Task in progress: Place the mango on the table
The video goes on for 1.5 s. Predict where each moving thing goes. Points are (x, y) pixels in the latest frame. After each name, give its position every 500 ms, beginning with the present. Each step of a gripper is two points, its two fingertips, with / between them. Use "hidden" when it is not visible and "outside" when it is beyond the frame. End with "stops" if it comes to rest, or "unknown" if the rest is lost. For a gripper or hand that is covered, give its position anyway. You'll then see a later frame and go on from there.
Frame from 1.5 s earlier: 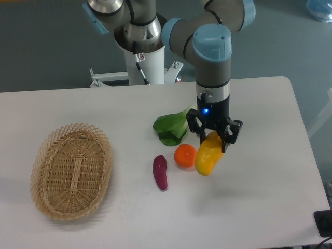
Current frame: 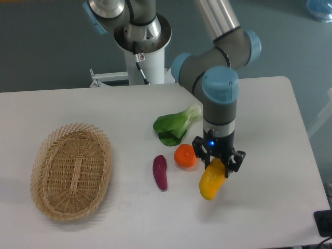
yellow mango: (213, 179) (210, 189) stops
black robot gripper: (207, 167)/(227, 176) (205, 177)/(224, 187) (200, 176)/(223, 189) (200, 175)/(228, 189)

